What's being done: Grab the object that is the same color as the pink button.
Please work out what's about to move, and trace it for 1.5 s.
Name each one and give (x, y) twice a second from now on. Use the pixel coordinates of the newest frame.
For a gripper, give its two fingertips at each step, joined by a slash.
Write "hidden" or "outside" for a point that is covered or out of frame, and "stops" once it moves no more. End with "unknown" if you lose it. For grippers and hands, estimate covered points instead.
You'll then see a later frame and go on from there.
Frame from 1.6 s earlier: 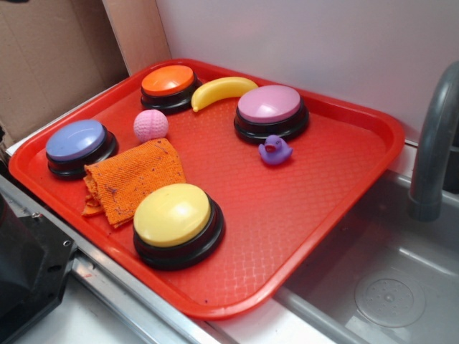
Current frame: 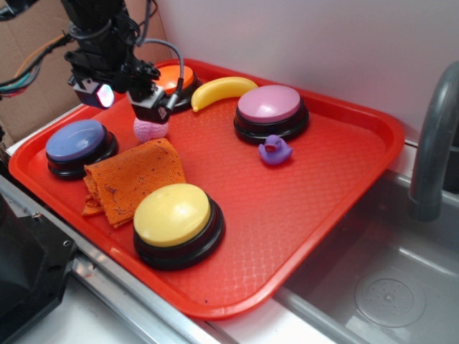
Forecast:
pink crocheted ball: (151, 126) (151, 126) (149, 126) (136, 95)
robot's right gripper: (108, 106)/(153, 116) (128, 123)/(170, 134) (132, 124)/(160, 131) (129, 79)/(152, 83)

